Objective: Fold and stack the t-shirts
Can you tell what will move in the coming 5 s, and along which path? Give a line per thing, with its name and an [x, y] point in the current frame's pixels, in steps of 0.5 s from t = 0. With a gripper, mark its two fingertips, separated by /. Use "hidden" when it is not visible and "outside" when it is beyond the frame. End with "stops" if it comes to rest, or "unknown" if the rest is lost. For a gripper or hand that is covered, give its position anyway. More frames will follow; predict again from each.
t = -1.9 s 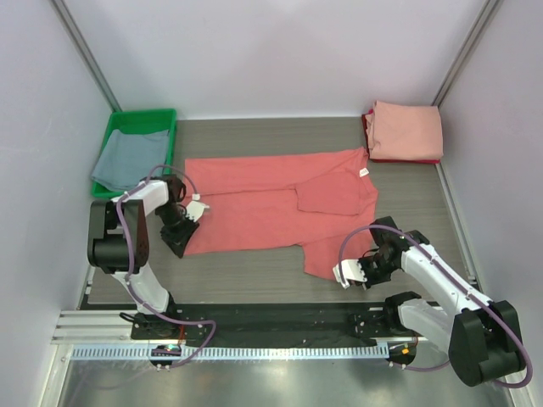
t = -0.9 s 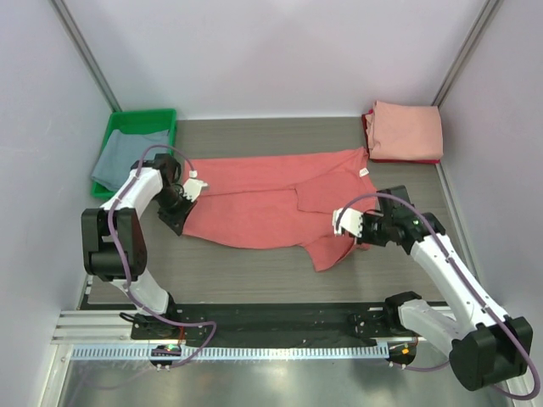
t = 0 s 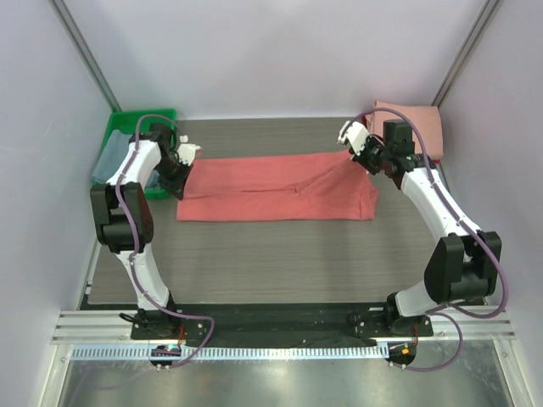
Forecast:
robot's left gripper: [182, 198]/[182, 198] [181, 184]/[181, 184] [176, 172]/[182, 174] [183, 191]/[187, 192] [190, 205]/[193, 205] [189, 212]/[192, 213] [187, 200]/[192, 201] [193, 204]/[196, 204] stops
robot's right gripper: [360, 159]/[361, 158] [357, 137]/[357, 136] [353, 140]/[359, 132] [360, 182]/[368, 175] [363, 203]/[368, 198] [372, 209]/[378, 204] [364, 158]/[370, 152] [311, 161]/[314, 157] [302, 166]/[305, 161] stops

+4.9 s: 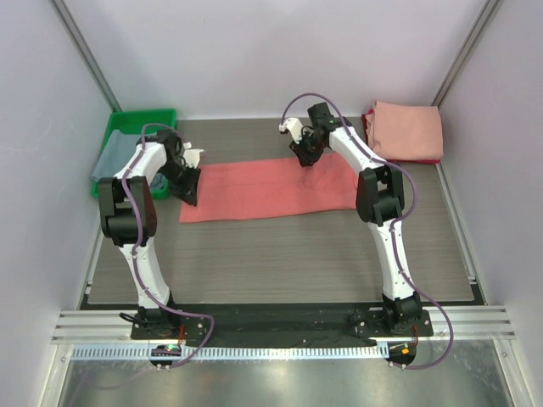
coral red t-shirt: [281, 187] [281, 187] [281, 187] [281, 187] [281, 187] [281, 187] [279, 190] [274, 197] [265, 208] stops
robot's left gripper: [194, 204]/[197, 205] [193, 205]/[196, 206] [193, 204]/[196, 205] [193, 205]/[197, 205] [187, 202]/[193, 206] [185, 220]/[189, 225] [184, 219]/[189, 225] [182, 237]/[182, 237] [175, 250]/[175, 250] [185, 268]/[185, 268] [192, 267]/[192, 267]
robot's right gripper: [301, 166]/[303, 161] [301, 169]/[303, 166] [301, 167]/[302, 166] [293, 164]/[295, 160] [294, 155]/[299, 148] [300, 154]/[306, 146] [304, 159]/[310, 151] [317, 168]/[323, 161] [336, 174]/[344, 168] [335, 181]/[342, 176] [335, 175]/[339, 172]

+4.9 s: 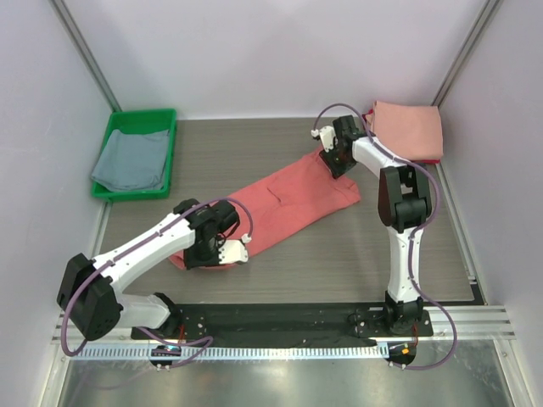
robot's left gripper: [190, 267]/[190, 267] [208, 278]/[208, 278] [255, 293]/[255, 293] [300, 275]/[300, 282] [245, 214]/[252, 219] [237, 246]/[243, 249] [239, 254]/[244, 256] [246, 258]/[251, 261] [211, 200]/[235, 199] [209, 270]/[228, 264] [223, 281]/[239, 273]
robot's right gripper: [334, 177]/[341, 172] [328, 156]/[328, 156] [301, 133]/[301, 133] [287, 121]/[296, 114] [316, 95]/[330, 92] [297, 167]/[307, 164] [286, 163]/[295, 161] [282, 160]/[291, 157] [302, 174]/[314, 173] [314, 266]/[324, 272] [304, 278]/[314, 283]

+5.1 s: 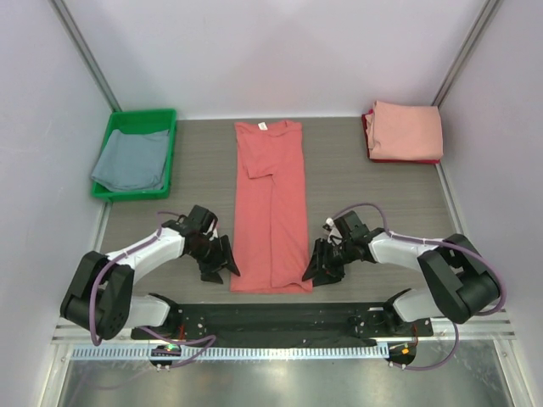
coral red t-shirt: [271, 208] [271, 208] [271, 201] [271, 185] [271, 179] stops
robot's left gripper: [224, 281]/[239, 274] [228, 286]/[241, 281] [229, 282]/[229, 282] [234, 220]/[234, 220] [230, 197]/[230, 197] [237, 182]/[237, 182] [229, 179]/[237, 174] [228, 225]/[238, 216] [232, 228]/[241, 219] [236, 227]/[239, 223] [238, 224]/[238, 224]
robot's right gripper: [303, 279]/[313, 284] [303, 283]/[310, 286] [308, 285]/[308, 286] [304, 227]/[305, 227] [301, 194]/[302, 194] [300, 183]/[301, 183] [298, 171]/[307, 174] [312, 212]/[321, 219] [305, 219]/[314, 227] [302, 222]/[309, 229] [304, 221]/[304, 222]

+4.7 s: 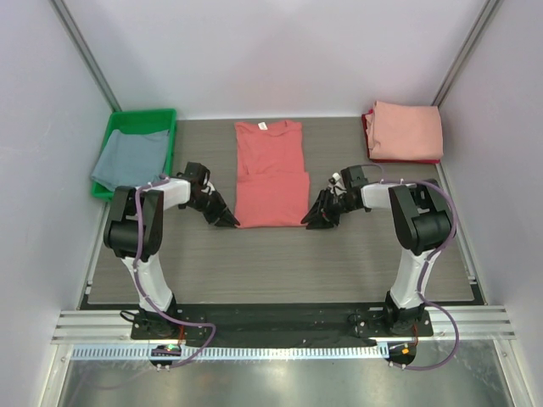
robot's left gripper: [237, 225]/[238, 224] [237, 223]/[237, 223] [234, 209]/[234, 209] [228, 210]/[229, 210] [236, 166]/[236, 166] [233, 145]/[239, 141] [229, 152]/[232, 149] [251, 174]/[253, 171] [252, 183]/[254, 181] [255, 185]/[257, 182] [257, 186]/[259, 184]
robot's right gripper: [302, 222]/[307, 227] [304, 217]/[304, 218] [309, 203]/[309, 203] [314, 214]/[315, 214] [310, 169]/[311, 169] [300, 142]/[311, 145] [307, 156]/[320, 160] [301, 164]/[311, 171] [298, 163]/[305, 172] [297, 165]/[301, 172] [293, 173]/[294, 174]

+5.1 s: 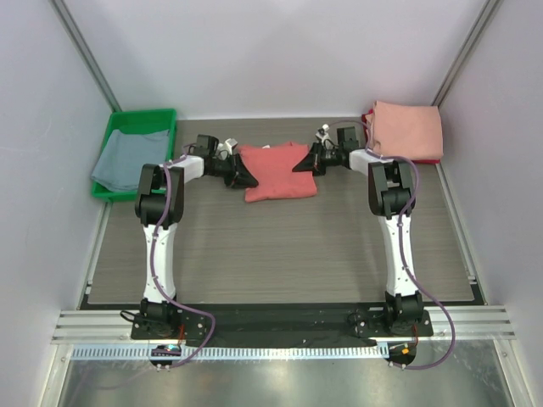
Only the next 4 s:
coral red t-shirt: [277, 172] [298, 161] [334, 141] [369, 122] [396, 115] [404, 117] [403, 115] [407, 118] [413, 121]
robot's left gripper: [257, 186]/[259, 184] [248, 174]/[251, 171] [253, 172]/[256, 169] [261, 173]/[264, 170] [269, 175]/[273, 173] [271, 177]/[274, 174] [272, 179]/[276, 177] [273, 179]/[277, 177] [244, 156]/[263, 156]
robot's right gripper: [293, 173]/[294, 174] [312, 156]/[314, 156] [353, 136]/[355, 135] [376, 114]/[378, 113] [408, 104]/[410, 104] [420, 109]/[422, 109] [427, 105]/[430, 104] [432, 105]/[455, 103] [368, 115]/[398, 115]

